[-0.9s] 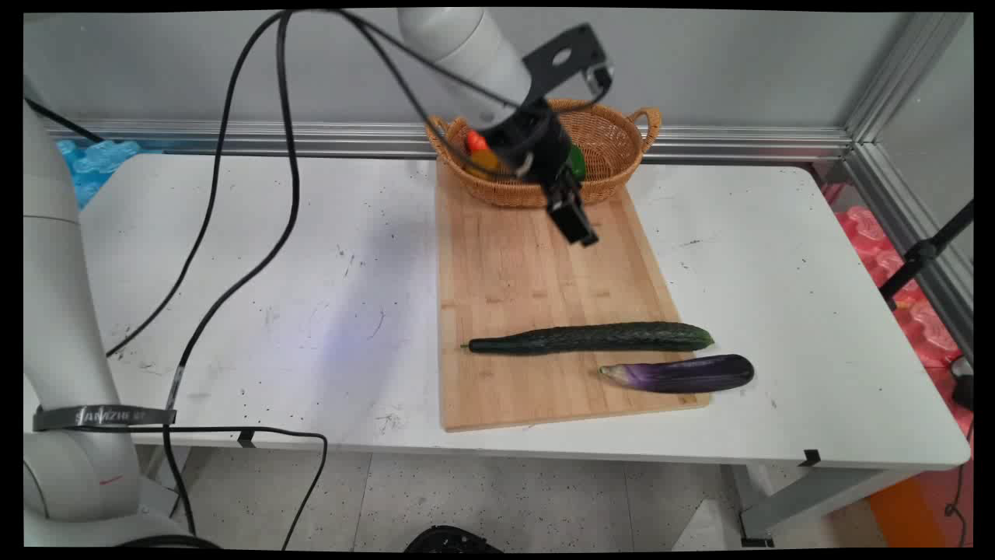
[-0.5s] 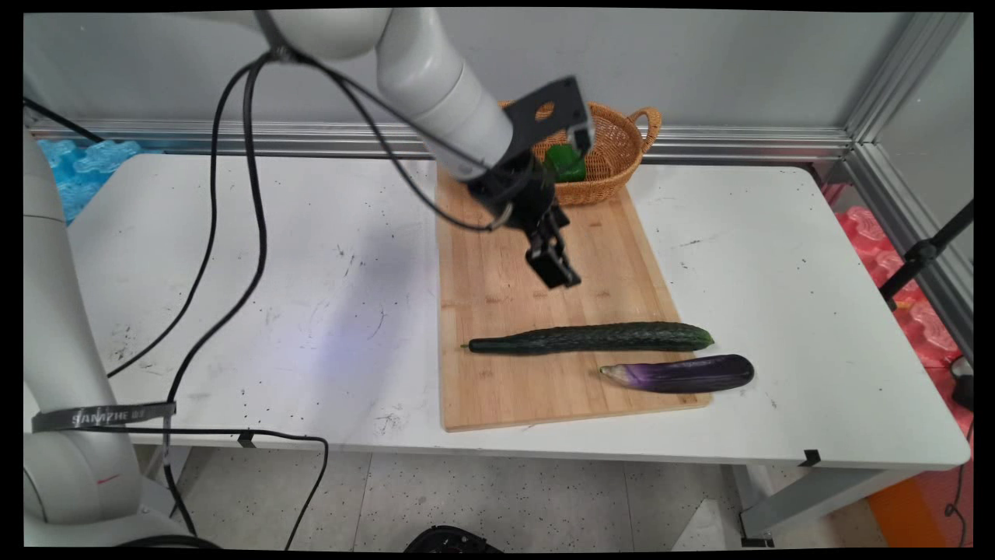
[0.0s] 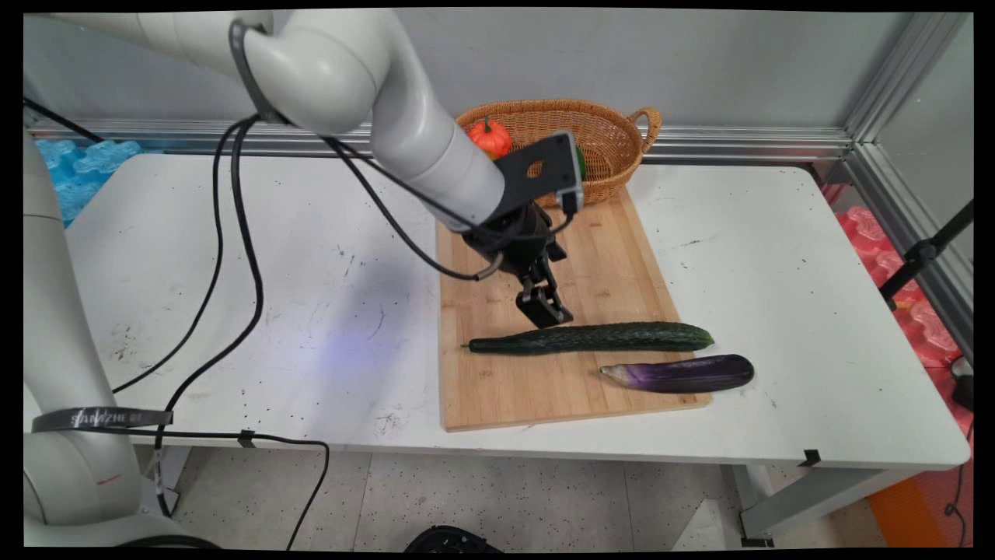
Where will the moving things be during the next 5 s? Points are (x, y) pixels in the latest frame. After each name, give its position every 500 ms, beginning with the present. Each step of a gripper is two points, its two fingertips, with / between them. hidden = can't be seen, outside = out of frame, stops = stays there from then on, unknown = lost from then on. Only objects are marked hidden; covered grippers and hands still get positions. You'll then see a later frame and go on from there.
dark green cucumber: (591, 338) (591, 338) (591, 338) (591, 338) (591, 338) (592, 335) (606, 307) (609, 244) (610, 176) (610, 110) (597, 81)
black two-finger gripper: (549, 325)/(564, 317) (559, 344)/(569, 332) (565, 355)/(574, 335) (568, 363)/(575, 336) (566, 362)/(572, 335) (567, 354)/(572, 334) (578, 323)/(586, 307) (582, 259)/(590, 245) (585, 190)/(593, 177) (587, 124)/(595, 112) (578, 96)/(585, 82)

